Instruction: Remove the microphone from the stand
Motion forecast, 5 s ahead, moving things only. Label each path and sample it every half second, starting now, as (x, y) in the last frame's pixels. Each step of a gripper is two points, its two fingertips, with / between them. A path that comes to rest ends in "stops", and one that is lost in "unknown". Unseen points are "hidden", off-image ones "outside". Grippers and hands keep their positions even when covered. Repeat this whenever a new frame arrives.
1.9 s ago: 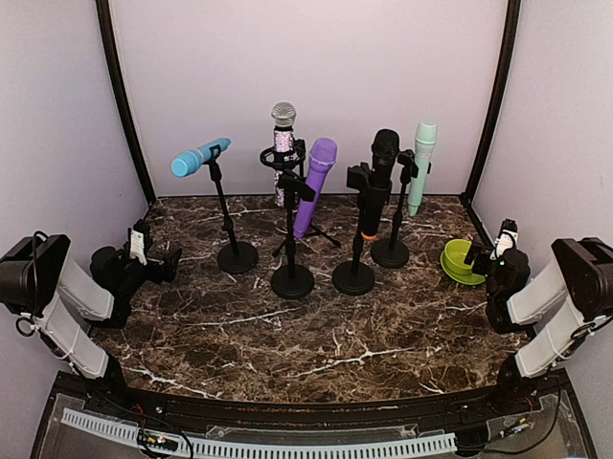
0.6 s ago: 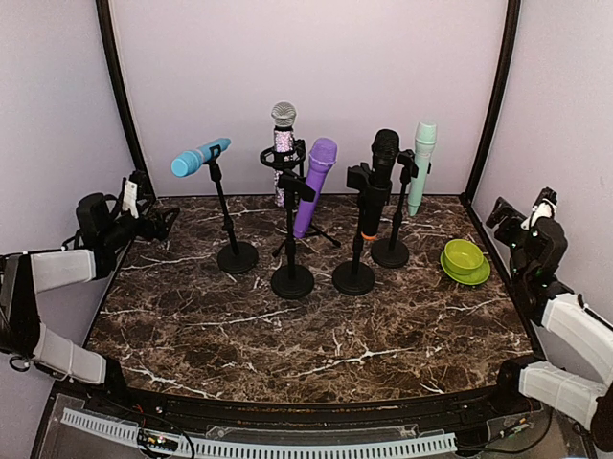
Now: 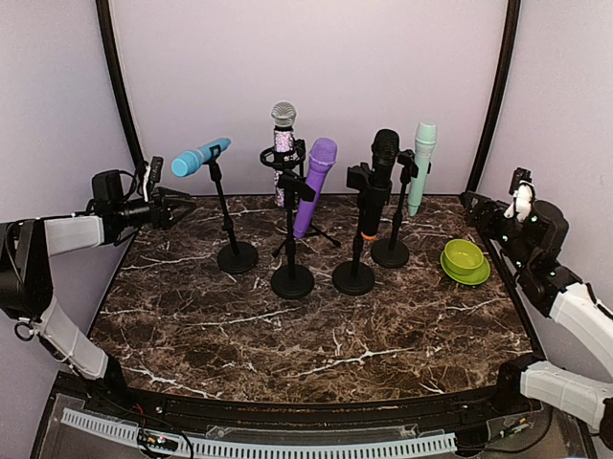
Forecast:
blue microphone: (199, 158) (199, 158) (201, 158) (200, 157) (197, 154) (188, 182) (190, 192) (195, 191) (198, 190) (205, 190) (204, 191)
black stand with U-shaped clip: (228, 222) (228, 222) (228, 222) (228, 222) (225, 224) (209, 259) (211, 274) (212, 272) (212, 272) stops
robot's left gripper: (190, 197)/(196, 206) (219, 190)/(221, 199) (222, 196)/(222, 203) (227, 198)/(228, 206) (226, 202)/(227, 204) (207, 233)/(208, 236) (216, 251)/(217, 254) (215, 245)/(217, 248) (214, 243)/(216, 246) (205, 227)/(219, 248) (205, 218)/(212, 230)
robot's right gripper: (467, 194)/(495, 203) (428, 193)/(458, 193) (401, 194)/(428, 189) (390, 197)/(419, 190) (374, 197)/(401, 189) (299, 216)/(337, 194) (209, 230)/(251, 185) (176, 220)/(220, 179) (179, 192)/(209, 173) (192, 191)/(214, 176) (189, 194)/(211, 178)

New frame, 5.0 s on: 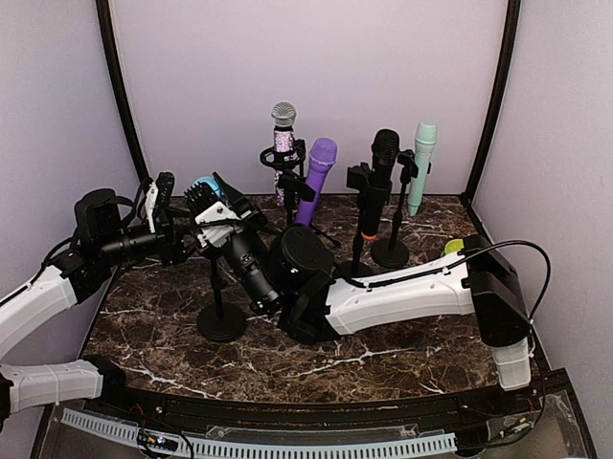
blue microphone: (204, 191) (199, 196) (199, 199) (198, 198) (189, 193) (187, 190) (188, 190) (188, 190) (186, 193) (218, 176) (271, 150)
black stand with U-shaped clip: (215, 275) (216, 279) (215, 280) (214, 281) (214, 283) (215, 282) (219, 279) (221, 275) (220, 273) (214, 269) (205, 262)
robot's left gripper: (204, 218)/(212, 232) (210, 216)/(218, 228) (210, 220)/(213, 225) (211, 220)/(213, 224) (213, 219)/(214, 223) (213, 220)/(215, 224) (214, 214)/(216, 217) (214, 210)/(217, 213) (212, 208)/(215, 210) (207, 204)/(210, 206) (200, 202)/(204, 204)
robot's right gripper: (189, 195)/(211, 178) (182, 200)/(203, 182) (179, 211)/(216, 183) (188, 209)/(224, 184) (177, 195)/(206, 174) (176, 192)/(193, 176) (177, 190)/(194, 175) (178, 189)/(194, 174) (175, 191)/(190, 175) (161, 190)/(178, 173) (188, 111)/(223, 92)

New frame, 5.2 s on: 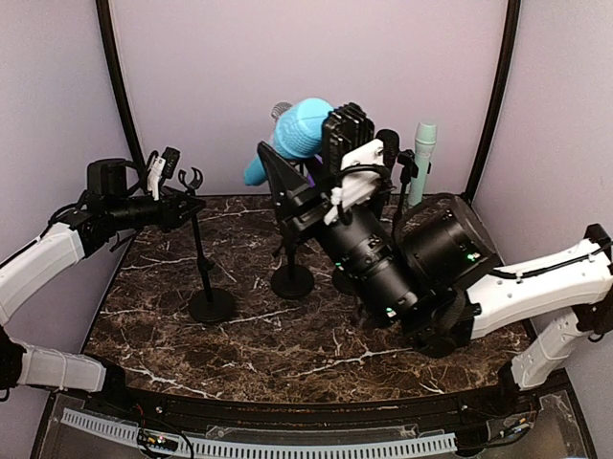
blue microphone: (290, 140) (408, 223) (422, 251) (427, 269) (420, 271) (415, 275) (412, 281) hidden (412, 281) stops
black stand with U-shaped clip: (202, 260) (199, 259) (199, 258) (199, 257) (199, 256) (198, 257) (198, 258) (206, 261) (204, 266) (206, 272) (209, 284)
robot's left gripper: (199, 200)/(204, 203) (197, 197)/(201, 201) (196, 196)/(200, 200) (195, 195)/(199, 199) (194, 194)/(198, 198) (194, 194)/(197, 199) (193, 200)/(197, 205) (202, 204)/(205, 210) (189, 194)/(203, 220) (164, 201)/(182, 229) (150, 190)/(172, 214)
robot's right gripper: (262, 146)/(290, 133) (409, 226)/(425, 227) (432, 239)/(446, 244) (430, 249)/(442, 254) (416, 256)/(427, 260) (410, 260)/(429, 267) (398, 243)/(422, 252) (303, 275)/(330, 276) (216, 283)/(238, 281) (201, 280)/(216, 284) (205, 278)/(212, 282)

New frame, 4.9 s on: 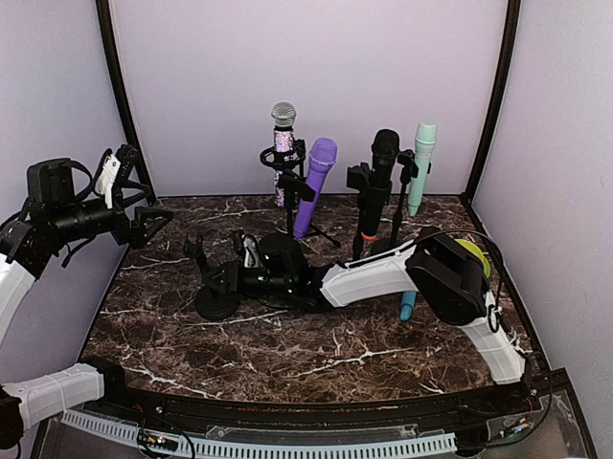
black stand with U-shaped clip: (209, 284) (209, 284) (210, 284) (209, 282) (201, 267) (178, 230) (170, 219) stops
purple microphone: (314, 186) (314, 186) (314, 186) (314, 186) (314, 186) (314, 186) (314, 186) (314, 186) (313, 186) (300, 188) (280, 197)
black stand with wide clamp: (292, 241) (292, 241) (292, 241) (292, 241) (292, 241) (292, 241) (292, 241) (292, 241) (292, 241) (288, 243) (276, 251)
robot's left gripper: (150, 190)/(172, 214) (163, 220)/(182, 241) (183, 245)/(198, 266) (202, 248)/(209, 261) (196, 234)/(199, 239) (165, 196)/(169, 198) (153, 189)/(173, 198) (147, 186)/(165, 198) (157, 209)/(166, 223) (159, 215)/(166, 229) (169, 211)/(174, 229)
robot's right gripper: (205, 279)/(213, 283) (213, 280)/(224, 283) (233, 298)/(250, 295) (249, 286)/(265, 283) (257, 286)/(272, 282) (269, 272)/(285, 268) (302, 246)/(333, 240) (301, 215)/(334, 207) (290, 203)/(325, 193) (277, 187)/(300, 179) (265, 200)/(284, 193)

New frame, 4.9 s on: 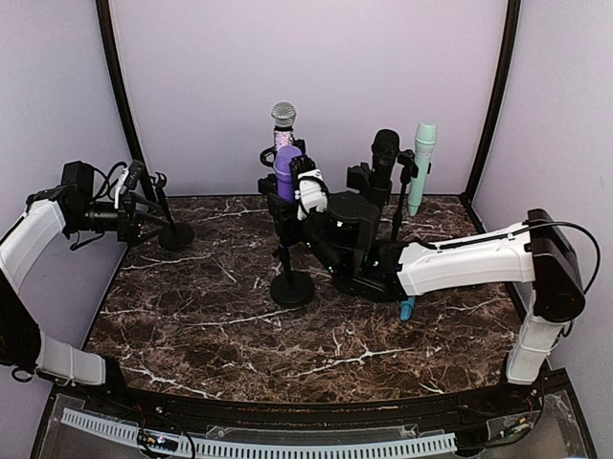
purple microphone: (287, 194) (255, 205) (236, 225) (238, 228) (240, 229) (252, 221) (302, 222) (389, 275) (416, 293) (422, 299) (424, 302)
black stand with wide clamp: (284, 248) (252, 260) (233, 280) (233, 280) (233, 281) (234, 281) (235, 279) stops
robot's left gripper: (162, 211)/(169, 227) (180, 216)/(182, 238) (191, 224)/(185, 253) (223, 214)/(211, 247) (225, 211)/(218, 230) (223, 219)/(219, 227) (223, 217)/(219, 227) (225, 205)/(216, 240) (214, 220)/(212, 253) (209, 227)/(210, 259) (206, 230)/(209, 261)
robot's right gripper: (269, 198)/(288, 191) (237, 209)/(257, 200) (216, 232)/(237, 222) (219, 232)/(249, 216) (217, 221)/(240, 209) (223, 220)/(239, 211) (306, 155)/(321, 153) (399, 268)/(413, 272) (435, 268)/(447, 275) (429, 277)/(445, 283) (419, 257)/(442, 268)

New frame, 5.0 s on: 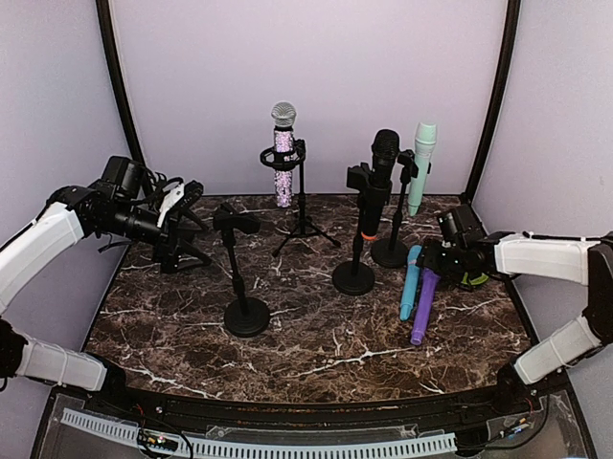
black stand with wide clamp: (239, 276) (239, 276) (239, 276) (239, 276) (239, 275) (228, 247) (215, 232) (202, 229) (190, 214) (185, 206) (186, 206)
robot's left gripper: (206, 230)/(209, 261) (189, 220)/(196, 243) (186, 221)/(194, 241) (185, 220)/(193, 240) (184, 222)/(191, 244) (191, 252)/(193, 269) (201, 260)/(201, 271) (205, 267)/(204, 271) (199, 256)/(197, 260) (191, 248)/(187, 252) (197, 250)/(195, 253)
robot's right gripper: (419, 257)/(442, 268) (313, 291)/(347, 276) (230, 303)/(256, 283) (231, 291)/(249, 279) (232, 278)/(239, 274) (224, 268)/(232, 264) (195, 232)/(204, 228) (185, 236)/(193, 232) (174, 221)/(181, 217) (167, 221)/(184, 209) (168, 208)/(197, 195)

